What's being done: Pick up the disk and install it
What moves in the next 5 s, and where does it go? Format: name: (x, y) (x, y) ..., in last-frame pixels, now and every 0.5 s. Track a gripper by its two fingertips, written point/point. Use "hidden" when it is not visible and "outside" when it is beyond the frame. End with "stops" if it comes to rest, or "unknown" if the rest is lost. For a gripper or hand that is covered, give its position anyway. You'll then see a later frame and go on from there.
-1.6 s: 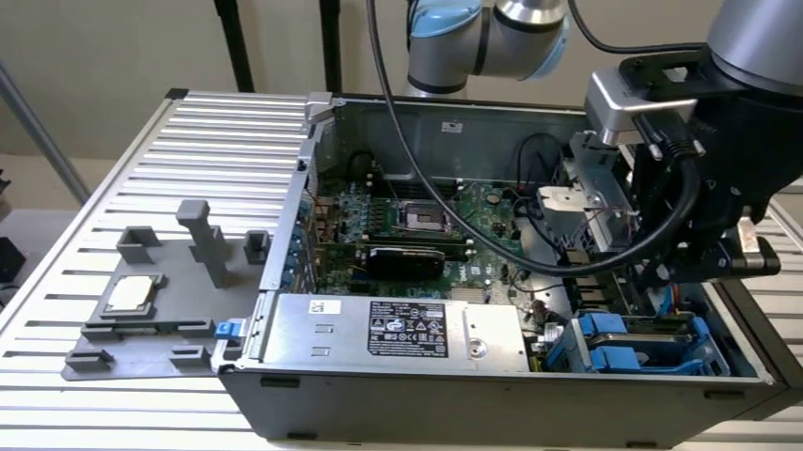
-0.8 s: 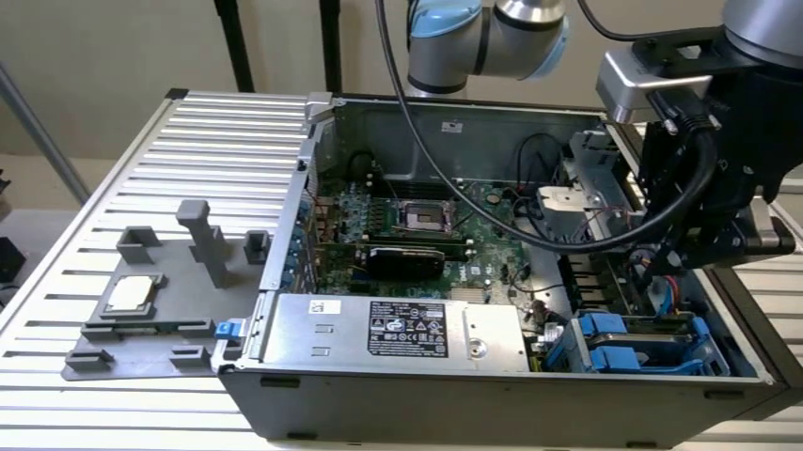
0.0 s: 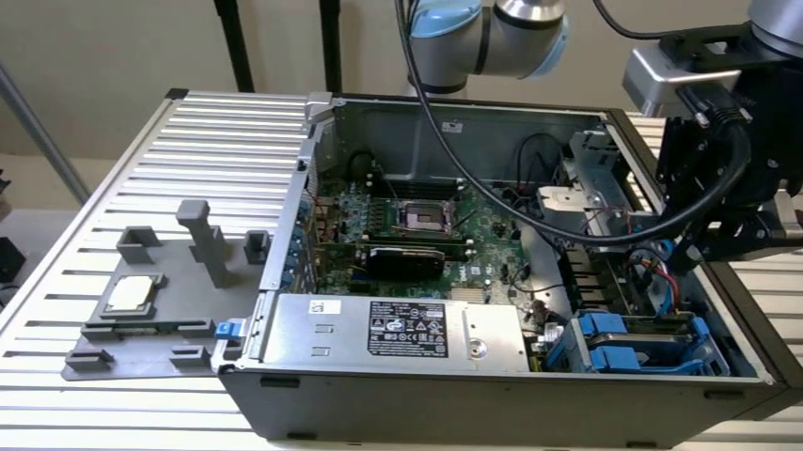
gripper: (665, 236)/(680, 263) (665, 239)/(681, 266) (664, 242)/(680, 268) (664, 247)/(682, 272) (663, 246)/(681, 270) (664, 249)/(683, 272) (665, 251)/(685, 273) (665, 252)/(686, 272) (666, 256)/(686, 273) (668, 262)/(682, 274) (669, 269)/(678, 276)

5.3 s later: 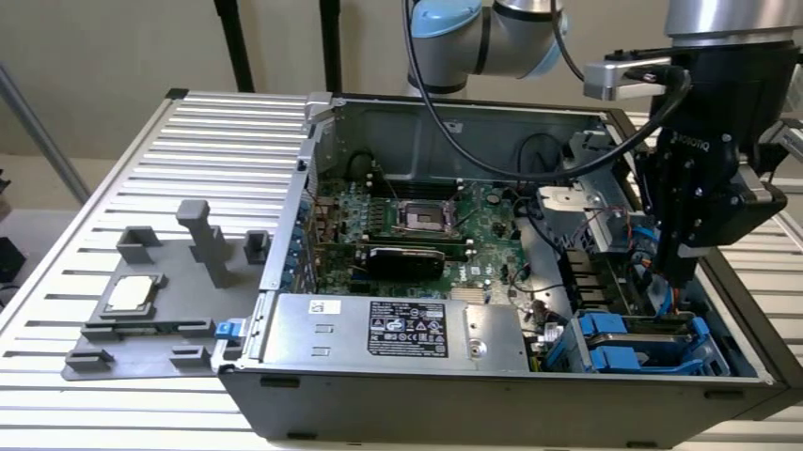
gripper: (669, 271)/(676, 277) (664, 274)/(668, 277) (652, 273)/(656, 278) (645, 277)/(649, 281) (646, 287)/(650, 292) (649, 296)/(653, 301) (650, 302)/(653, 307) (646, 301)/(649, 306) stops

